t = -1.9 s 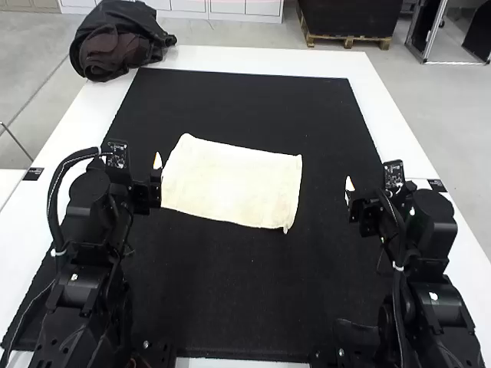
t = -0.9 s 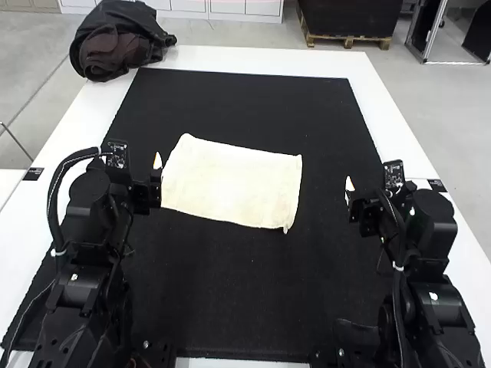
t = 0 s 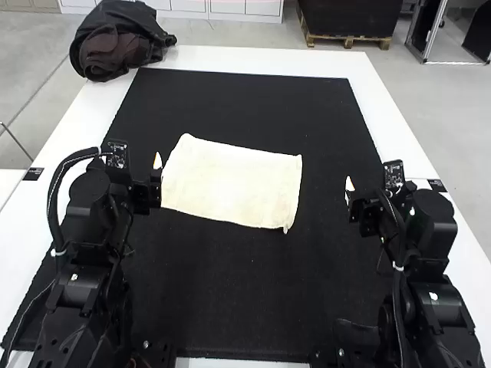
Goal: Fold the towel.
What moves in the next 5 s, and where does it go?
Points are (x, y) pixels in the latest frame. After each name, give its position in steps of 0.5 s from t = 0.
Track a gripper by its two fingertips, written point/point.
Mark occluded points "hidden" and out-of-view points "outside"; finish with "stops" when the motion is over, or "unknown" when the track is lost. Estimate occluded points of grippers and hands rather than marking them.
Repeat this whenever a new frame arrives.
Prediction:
robot's left gripper: (116, 154)/(157, 157) (116, 154)/(157, 157) (116, 154)/(157, 157) (116, 155)/(157, 156) (116, 155)/(156, 156) (116, 155)/(156, 156) (97, 120)/(142, 121) (107, 29)/(150, 35) (121, 114)/(157, 117) (125, 142)/(156, 143) (150, 147)/(176, 151)
robot's right gripper: (352, 179)/(389, 168) (352, 179)/(389, 168) (352, 179)/(389, 168) (352, 179)/(389, 168) (351, 179)/(388, 168) (351, 179)/(388, 168) (368, 139)/(413, 128) (365, 59)/(404, 56) (338, 144)/(367, 147) (312, 163)/(338, 165) (299, 158)/(323, 162)

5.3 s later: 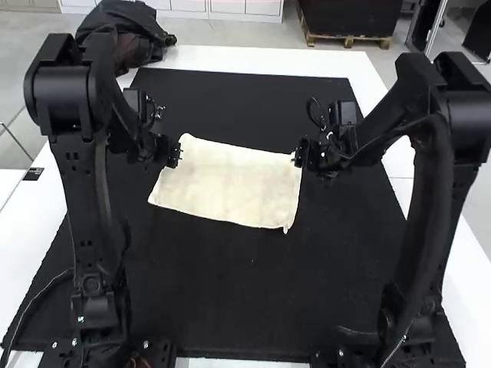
robot's left gripper: (156, 147)/(181, 151) (159, 144)/(182, 149) (161, 147)/(184, 152) (161, 144)/(184, 148) (162, 146)/(185, 149) (162, 142)/(185, 146) (162, 143)/(185, 146) (165, 144)/(182, 146) (177, 144)/(177, 144) (173, 142)/(173, 142) (166, 134)/(166, 134)
robot's right gripper: (292, 156)/(315, 159) (289, 156)/(311, 160) (286, 154)/(308, 158) (285, 154)/(306, 157) (284, 155)/(306, 157) (284, 157)/(306, 158) (283, 163)/(306, 164) (286, 163)/(304, 164) (296, 162)/(296, 162) (295, 155)/(295, 155) (296, 152)/(296, 152)

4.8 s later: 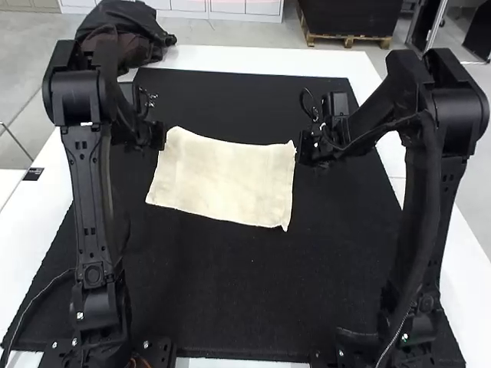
cream towel: (225, 179) (224, 177) (224, 181) (225, 185) (223, 192) (223, 195) (222, 198) stops
robot's left gripper: (165, 134)/(165, 134) (163, 128)/(163, 128) (161, 141)/(161, 141) (157, 144)/(158, 144) (154, 159)/(154, 159) (149, 173)/(149, 173) (148, 178)/(148, 178) (129, 178)/(158, 182) (117, 170)/(147, 169) (116, 169)/(147, 167) (116, 167)/(146, 164)
robot's right gripper: (295, 149)/(295, 149) (296, 144)/(296, 144) (296, 150)/(296, 150) (299, 155)/(299, 155) (301, 172)/(301, 172) (302, 191)/(302, 191) (300, 199)/(300, 199) (293, 204)/(312, 208) (291, 198)/(313, 204) (283, 199)/(305, 205) (280, 192)/(301, 198)

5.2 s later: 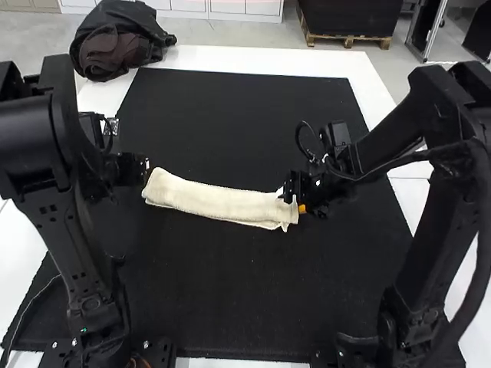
cream towel: (220, 202) (220, 202) (220, 202) (222, 200) (220, 198) (213, 196) (205, 195) (199, 194) (192, 193) (186, 192) (183, 193)
robot's left gripper: (115, 163)/(145, 160) (115, 162)/(145, 158) (110, 151)/(142, 146) (108, 149)/(140, 143) (106, 148)/(138, 142) (105, 150)/(138, 144) (104, 150)/(137, 144) (100, 148)/(134, 142) (98, 152)/(133, 146) (99, 159)/(134, 152) (99, 159)/(134, 153)
robot's right gripper: (276, 196)/(298, 202) (273, 198)/(294, 203) (279, 207)/(279, 207) (287, 190)/(287, 190) (268, 179)/(268, 179) (235, 179)/(235, 179) (213, 175)/(213, 175) (195, 171)/(195, 171) (185, 173)/(185, 173) (168, 175)/(175, 175) (154, 156)/(174, 159)

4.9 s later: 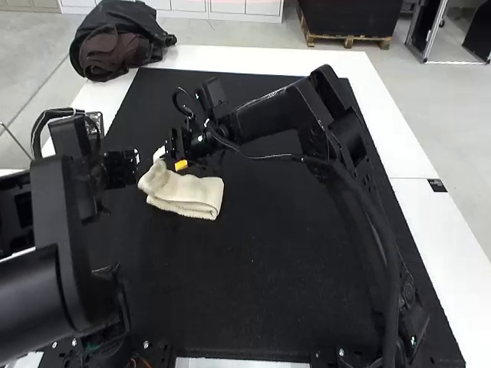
robot's left gripper: (99, 158)/(134, 151) (98, 158)/(134, 152) (98, 156)/(133, 149) (98, 156)/(133, 150) (96, 151)/(132, 146) (96, 150)/(132, 144) (91, 125)/(127, 119) (106, 94)/(142, 89) (103, 41)/(147, 40) (46, 11)/(108, 11) (77, 57)/(133, 67)
robot's right gripper: (154, 157)/(174, 159) (182, 131)/(182, 131) (180, 160)/(180, 160) (171, 171)/(171, 171) (167, 174)/(167, 174) (166, 189)/(166, 189) (168, 161)/(168, 161) (199, 49)/(199, 49) outside outside (446, 33)/outside

